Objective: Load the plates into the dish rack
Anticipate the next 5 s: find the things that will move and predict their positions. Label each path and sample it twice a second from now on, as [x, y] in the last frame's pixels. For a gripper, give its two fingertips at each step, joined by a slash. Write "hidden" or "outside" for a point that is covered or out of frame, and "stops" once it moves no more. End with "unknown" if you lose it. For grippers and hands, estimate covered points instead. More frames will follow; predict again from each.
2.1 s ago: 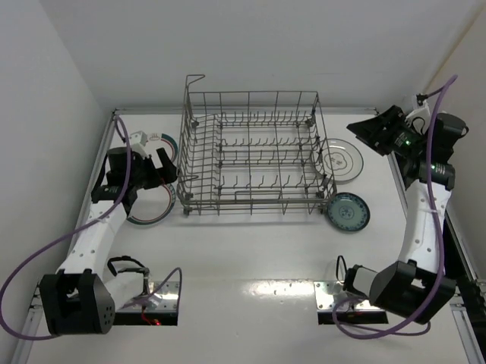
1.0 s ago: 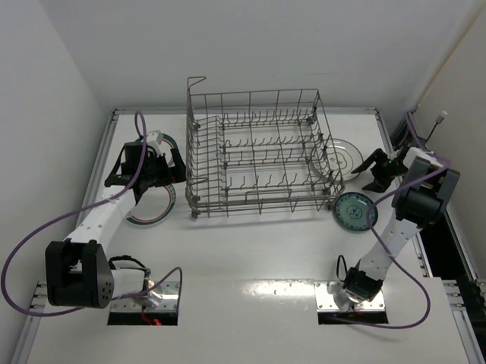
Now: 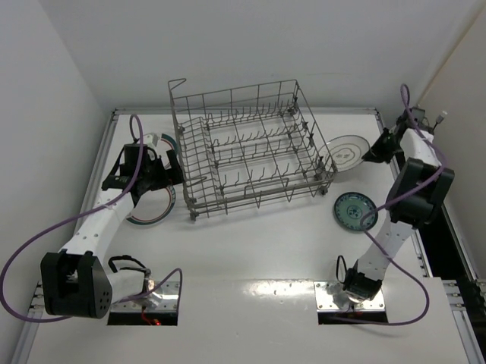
white plate with thin dark rim: [343, 154] [368, 110] [323, 120] [312, 141] [315, 130] [309, 136] [303, 143] stops
robot's right gripper: [364, 157]/[364, 157] [389, 115]/[390, 115] [350, 114]/[350, 114] [329, 132]/[329, 132] [336, 109]/[336, 109] [324, 126]/[324, 126] [317, 130]/[322, 129] [325, 133]/[349, 134] [332, 154]/[337, 156] [333, 155]/[336, 157] [326, 171]/[331, 173]

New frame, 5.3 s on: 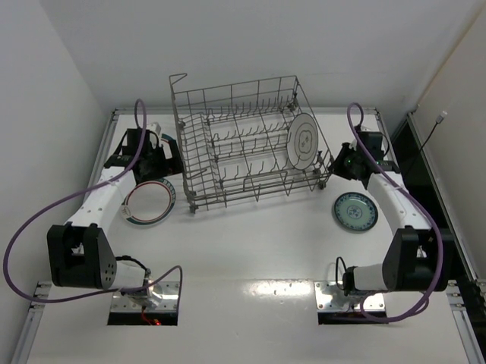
gray wire dish rack: [249, 143] [252, 144] [253, 146] [250, 148] [249, 151] stops
white plate with thin dark rim: [302, 141] [305, 146] [308, 153] [305, 158] [304, 163] stops
robot's left gripper: [160, 175]/[184, 169] [162, 173]/[185, 167] [161, 171]/[184, 165] [153, 167]/[171, 157] [147, 161]/[163, 149] [125, 186]/[144, 169] [129, 191]/[149, 176] [134, 193]/[155, 180] [136, 193]/[156, 179] stops
robot's right gripper: [329, 170]/[330, 170] [331, 178]/[331, 178] [330, 186]/[330, 186] [321, 194]/[322, 195] [321, 197]/[322, 198] [335, 186]/[362, 199] [362, 210]/[379, 232] [358, 223]/[363, 237] [370, 213]/[370, 213] [375, 188]/[384, 202] [362, 216]/[368, 232]

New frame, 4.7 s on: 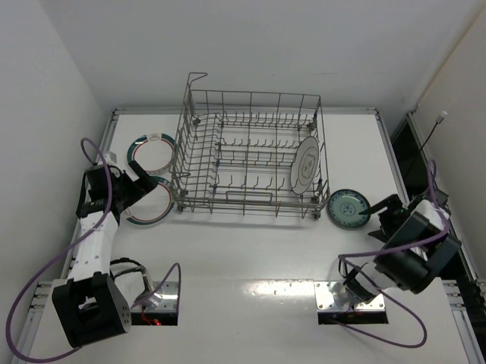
small blue patterned plate: [349, 209] [347, 207] [341, 200] [342, 199] [339, 195] [338, 195] [337, 191] [366, 160] [354, 132] [311, 132] [302, 142]
robot's right gripper: [361, 213]/[369, 230] [363, 216]/[367, 224] [361, 209]/[362, 210] [360, 207]/[362, 210] [358, 203]/[359, 204] [356, 202]/[358, 204] [355, 201]/[355, 202] [389, 167]/[389, 167] [385, 140]/[385, 140] [328, 134]/[328, 134] [314, 139]/[314, 139]

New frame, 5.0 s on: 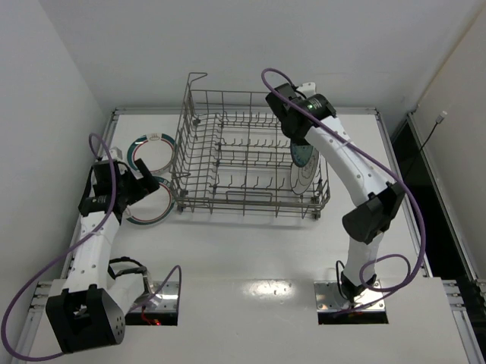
small blue patterned plate: [302, 143] [290, 169] stops
plate with green and red rim: [148, 200] [148, 200] [148, 200] [148, 200] [148, 200] [149, 194] [145, 178] [138, 139] [173, 122] [211, 140] [249, 158]
robot's left gripper: [136, 195]/[159, 183] [135, 199]/[158, 185] [130, 203]/[153, 188] [111, 214]/[124, 191] [122, 227]/[129, 211] [133, 218]/[134, 218] [123, 204]/[123, 203] [101, 143]/[101, 143] [156, 118]/[156, 118] [202, 122]/[202, 122] [222, 129]/[222, 129]
robot's right gripper: [314, 139]/[314, 139] [299, 162]/[299, 162] [293, 161]/[305, 159] [255, 201]/[273, 199] [258, 206]/[275, 204] [257, 206]/[274, 204] [258, 205]/[274, 204] [256, 202]/[273, 201] [254, 164]/[278, 166] [279, 150]/[291, 163] [296, 143]/[300, 154]

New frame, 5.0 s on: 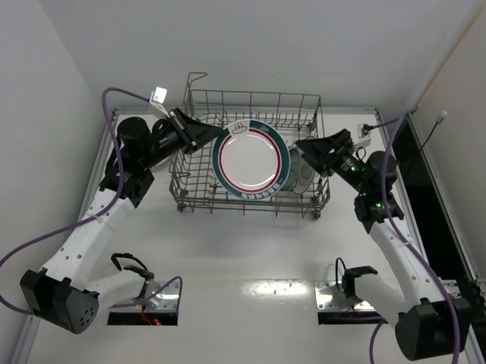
plate with green and red rim: [251, 159] [219, 170] [204, 173] [204, 171] [203, 169] [204, 168] [205, 165] [219, 148] [281, 121] [286, 153] [281, 165]
robot's left gripper: [223, 129]/[223, 129] [224, 118]/[224, 118] [225, 128]/[225, 128] [160, 137]/[163, 135] [144, 176]/[147, 174] [144, 174]/[147, 173] [144, 175]/[147, 174] [146, 177]/[149, 175] [146, 177]/[149, 176] [147, 178]/[150, 177] [145, 181]/[148, 179]
robot's right gripper: [297, 142]/[301, 153] [293, 147]/[298, 160] [284, 148]/[292, 159] [235, 152]/[250, 158] [221, 170]/[237, 174] [229, 147]/[247, 152] [217, 168]/[222, 169] [235, 142]/[236, 142] [302, 121]/[302, 121] [298, 151]/[298, 151] [277, 159]/[293, 159]

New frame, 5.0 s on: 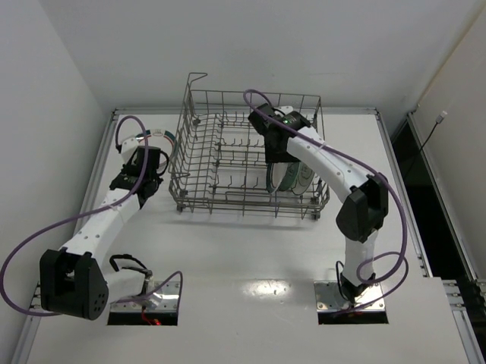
plate with green and red rim: [152, 149] [152, 149] [152, 149] [152, 149] [153, 149] [126, 116] [175, 73] [242, 129] [271, 158] [274, 150] [272, 159]
robot's left gripper: [146, 180]/[149, 179] [119, 167]/[136, 150] [142, 177]/[151, 160] [144, 162]/[146, 154] [145, 161]/[145, 161] [114, 141]/[114, 141] [159, 97]/[159, 97] [219, 141]/[219, 141] [215, 153]/[229, 146] [173, 157]/[192, 147] [173, 157]/[192, 147]
robot's right gripper: [279, 160]/[292, 159] [282, 139]/[306, 142] [281, 147]/[303, 150] [286, 145]/[307, 149] [294, 142]/[315, 147] [293, 139]/[313, 144] [270, 144]/[284, 149] [266, 141]/[274, 145] [286, 147]/[286, 148] [291, 130]/[291, 130] [277, 141]/[278, 141]

